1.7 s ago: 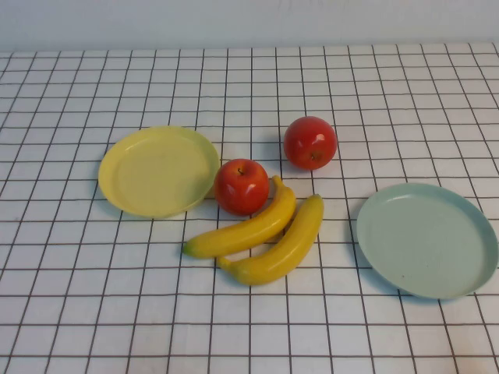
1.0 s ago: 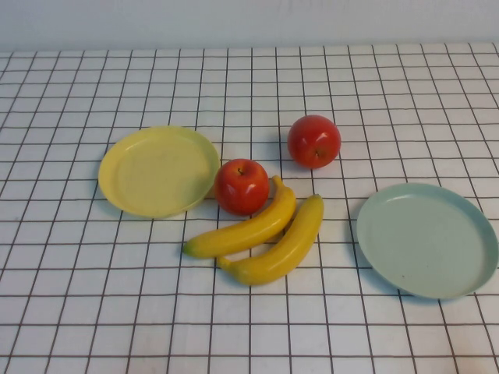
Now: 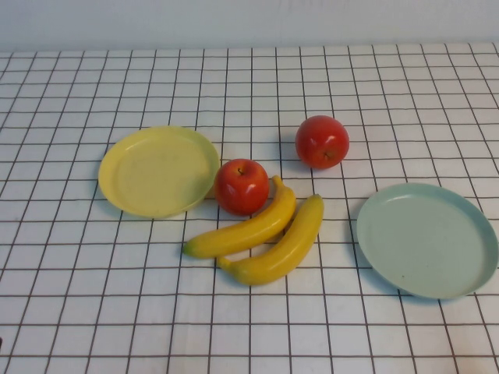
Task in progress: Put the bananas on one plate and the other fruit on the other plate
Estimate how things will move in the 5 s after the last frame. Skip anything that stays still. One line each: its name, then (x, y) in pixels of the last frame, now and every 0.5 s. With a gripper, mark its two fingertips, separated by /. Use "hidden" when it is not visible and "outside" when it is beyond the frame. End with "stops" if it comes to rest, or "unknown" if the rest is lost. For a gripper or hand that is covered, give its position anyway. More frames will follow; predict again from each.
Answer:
red apple: (242, 187) (242, 187) (242, 187) (242, 187) (242, 187) (242, 187) (242, 186) (243, 185) (244, 184) (224, 173) (190, 154)
robot's left gripper: outside outside outside/(9, 297) outside (127, 160)/(175, 202) (219, 143)/(254, 181) (227, 161)/(256, 196) (224, 160)/(254, 194) (226, 165)/(253, 201) (229, 161)/(255, 195) (209, 116)/(241, 145)

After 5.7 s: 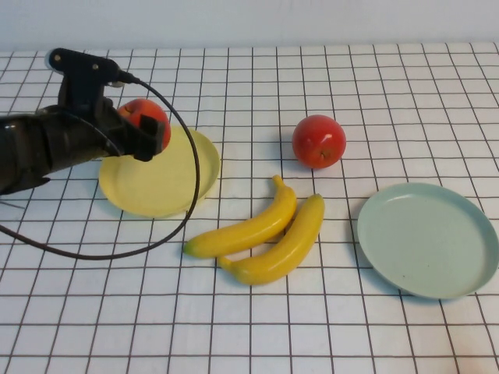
red apple: (143, 127) (147, 155) (149, 126) (152, 156) (186, 160) (171, 166) (165, 181) (161, 178) (167, 171) (172, 167) (171, 166)
red apple: (319, 142) (319, 142) (319, 142) (319, 142) (319, 142) (319, 142) (319, 142) (321, 141) (324, 140) (327, 139) (329, 116)
robot's left gripper: (118, 117)/(158, 128) (122, 143)/(164, 155) (123, 115)/(166, 129) (115, 109)/(160, 124) (126, 85)/(171, 105) (268, 79)/(305, 109) (308, 109)/(338, 138) (306, 122)/(332, 153) (307, 123)/(333, 153) (311, 120)/(333, 143) (315, 97)/(336, 120)

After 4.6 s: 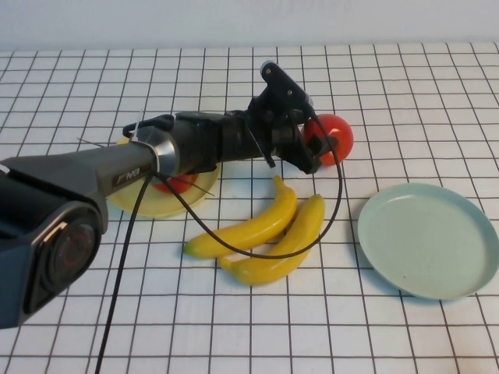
red apple: (173, 167) (171, 166) (159, 174) (119, 178) stops
red apple: (327, 139) (330, 111) (207, 139) (171, 148) (158, 134) (150, 134) (169, 136) (174, 136) (159, 134) (162, 134) (170, 135)
robot's left gripper: (312, 120)/(333, 141) (314, 87)/(335, 111) (190, 118)/(213, 132) (139, 117)/(161, 128) (143, 121)/(173, 131) (150, 92)/(170, 104) (121, 84)/(121, 85) (11, 103)/(12, 103) outside outside outside

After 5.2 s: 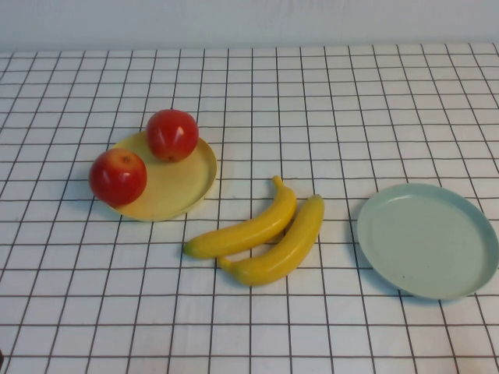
yellow banana: (282, 251) (282, 251) (282, 251) (282, 251) (282, 251) (282, 251) (282, 251) (282, 251) (283, 252) (291, 252) (340, 250)
robot's right gripper: outside outside outside outside outside (441, 168)/(495, 174) (336, 179)/(393, 175) (288, 195)/(341, 195) (284, 232)/(336, 231) (290, 242)/(328, 242) (313, 178)/(339, 174)

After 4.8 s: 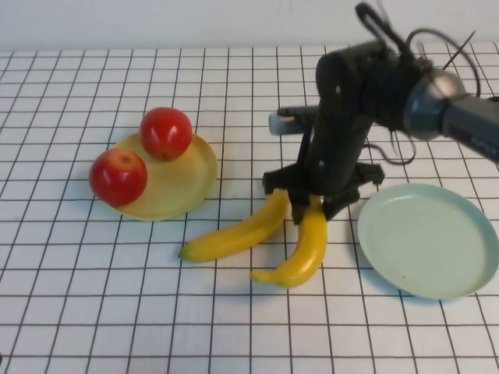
yellow banana: (303, 249) (413, 252) (460, 257) stops
yellow banana with green tip: (243, 229) (243, 229) (243, 229) (243, 229) (243, 229) (242, 227) (247, 228) (248, 236) (298, 238) (380, 237) (422, 240)
robot's right gripper: (298, 218)/(322, 216) (411, 185)/(445, 178) (456, 193)/(493, 188) (363, 181)/(398, 183) (254, 201)/(288, 204) (245, 202)/(278, 208) (249, 204)/(281, 208) (247, 209)/(280, 212) (263, 189)/(286, 188) (400, 173)/(428, 169) (421, 205)/(465, 199)

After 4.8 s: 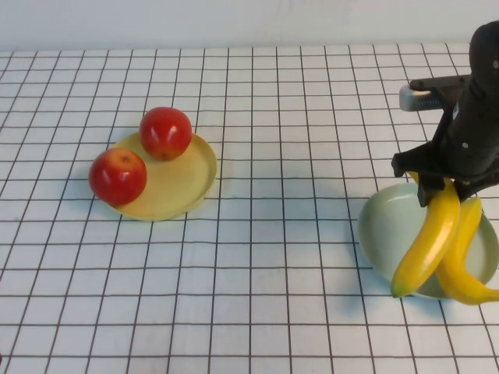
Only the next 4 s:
yellow banana with green tip: (430, 237) (411, 245) (403, 248) stops
robot's right gripper: (425, 198)/(453, 196) (402, 208)/(452, 203) (431, 142)/(437, 142) outside outside outside outside stops

